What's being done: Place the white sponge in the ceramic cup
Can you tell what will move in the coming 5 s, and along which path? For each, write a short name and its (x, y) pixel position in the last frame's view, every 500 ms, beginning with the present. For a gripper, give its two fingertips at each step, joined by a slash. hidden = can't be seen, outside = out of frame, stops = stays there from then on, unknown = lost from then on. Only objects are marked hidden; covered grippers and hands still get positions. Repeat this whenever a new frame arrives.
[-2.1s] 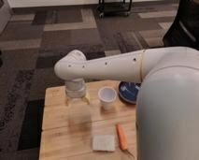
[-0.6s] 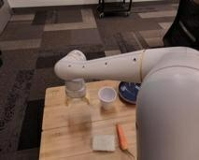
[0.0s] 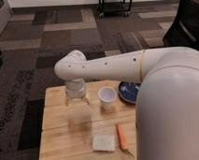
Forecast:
robot's right gripper: (71, 105)/(90, 103) (71, 105)/(90, 103) (71, 105)/(90, 103) (71, 105)/(90, 103) (71, 107)/(90, 103) (73, 113)/(91, 106) (73, 119)/(85, 103) (72, 120)/(82, 102) (72, 120)/(82, 103) (79, 126)/(86, 107) (93, 135)/(95, 115)

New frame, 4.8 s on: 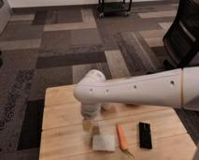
white sponge: (104, 143) (104, 143) (104, 143) (104, 143) (104, 143) (104, 141) (103, 136) (100, 124) (96, 113) (104, 108) (109, 100)
robot's right gripper: (88, 129)/(93, 110) (101, 143)/(101, 122) (106, 149)/(104, 129) (104, 150)/(102, 129) (103, 152)/(102, 131) (103, 150)/(102, 132) (103, 138)/(103, 135) (98, 118)/(99, 117) (96, 113)/(96, 112) (102, 109)/(103, 108) (110, 100)/(110, 99)

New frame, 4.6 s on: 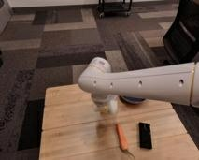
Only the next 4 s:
white sponge: (106, 106) (110, 99) (113, 91) (110, 88) (114, 92) (113, 92) (113, 93) (111, 94) (107, 97)
robot's right gripper: (104, 107)/(105, 106) (111, 98)/(111, 97) (112, 92)/(113, 90) (110, 89)/(110, 88) (113, 93)/(114, 92) (113, 94)/(113, 93) (112, 100)/(114, 87) (111, 104)/(114, 83) (111, 104)/(114, 83)

